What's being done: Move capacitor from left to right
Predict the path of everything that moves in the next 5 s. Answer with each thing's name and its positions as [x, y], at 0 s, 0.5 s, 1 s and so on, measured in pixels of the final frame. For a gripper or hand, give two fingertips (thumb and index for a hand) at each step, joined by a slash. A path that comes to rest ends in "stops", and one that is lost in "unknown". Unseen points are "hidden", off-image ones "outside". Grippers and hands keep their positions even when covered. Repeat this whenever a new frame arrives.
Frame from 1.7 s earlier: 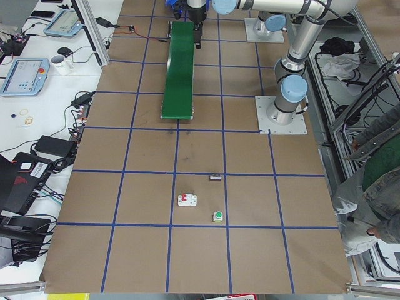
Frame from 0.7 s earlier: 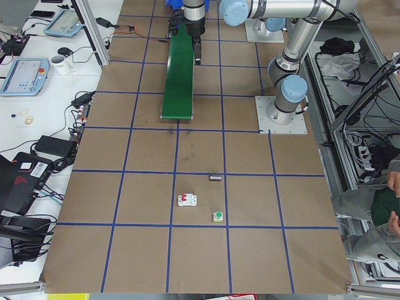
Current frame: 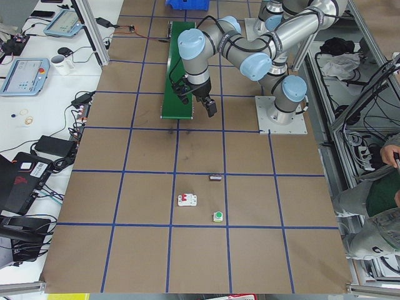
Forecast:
small dark cylindrical capacitor: [215, 178] [215, 178] [215, 178] [215, 178] [215, 178] [215, 178] [215, 178] [215, 178] [213, 175] [208, 167] [204, 158]
human hand on the right: [396, 160]/[396, 167] [397, 169]/[397, 176] [397, 177]/[398, 185] [397, 182]/[398, 191] [396, 188]/[399, 196] [397, 189]/[399, 197] [397, 190]/[399, 198] [396, 193]/[399, 200] stops
robot's left gripper: [211, 115]/[200, 101] [209, 135]/[199, 120] [211, 151]/[205, 135] [218, 166]/[214, 149] [220, 182]/[217, 164] [216, 183]/[213, 167] [215, 182]/[212, 167] [215, 183]/[213, 169] [220, 184]/[219, 177] [221, 184]/[219, 178] [207, 164]/[204, 159]

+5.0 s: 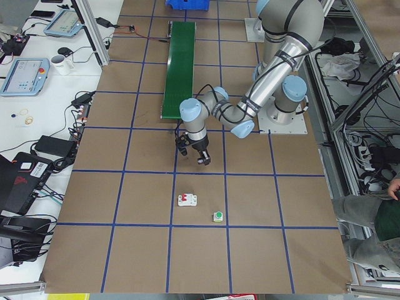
small dark cylindrical capacitor: [204, 161] [201, 137] [199, 113] [198, 101] [198, 98] [189, 93] [181, 89] [179, 88] [177, 87] [176, 86] [176, 80]
human hand on the right: [394, 193]/[397, 199] [394, 192]/[397, 199] [395, 191]/[398, 199] [395, 193]/[398, 200] [396, 195]/[399, 203] [395, 197]/[398, 205] [394, 197]/[398, 204] [395, 197]/[398, 204] [395, 197]/[398, 204] [396, 195]/[398, 202] [394, 180]/[392, 183]
robot's left gripper: [208, 167]/[206, 162] [204, 136]/[201, 132] [201, 110]/[198, 106] [200, 104]/[198, 99] [202, 102]/[200, 98] [192, 97]/[191, 93] [183, 94]/[183, 90] [181, 94]/[182, 89] [175, 93]/[177, 88] [173, 92]/[174, 83] [161, 81]/[164, 69]

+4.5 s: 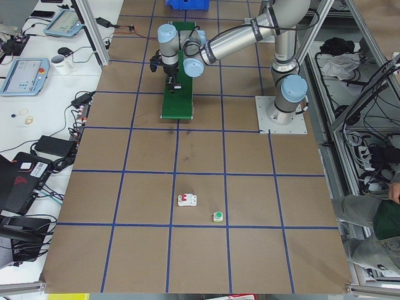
small dark cylindrical capacitor: [176, 86] [176, 81] [177, 75] [177, 69] [177, 65] [178, 61] [179, 56] [179, 51] [180, 47] [180, 42] [181, 39]
human hand on the right: [396, 196]/[399, 204] [394, 181]/[393, 185] [393, 166]/[387, 166] [388, 141]/[380, 139] [372, 88]/[367, 90] outside outside outside outside outside outside
human hand on the left: outside outside outside [376, 155]/[372, 151] [356, 106]/[352, 104] outside outside outside outside outside outside
robot's left gripper: [173, 93]/[175, 84] [162, 82]/[165, 70] [158, 78]/[161, 66] [157, 68]/[159, 55] [161, 65]/[163, 53] [173, 65]/[175, 52] [182, 63]/[183, 50] [186, 62]/[187, 49] stops
robot's right gripper: [187, 2]/outside [187, 3]/outside [185, 10]/[185, 2] [186, 16]/[185, 8] [185, 24]/[184, 17] [180, 32]/[180, 26] [178, 35]/[179, 29] [180, 36]/[181, 31] stops

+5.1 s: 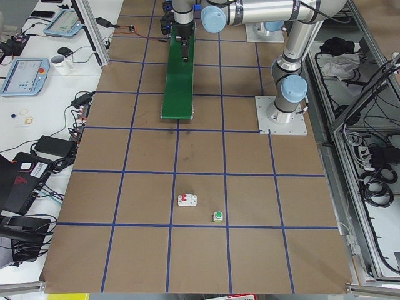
robot's right gripper: [181, 36]/[182, 31] [184, 38]/[185, 33] [184, 36]/[184, 33] [181, 22]/[181, 20] [183, 3]/[183, 0] outside outside outside outside outside outside

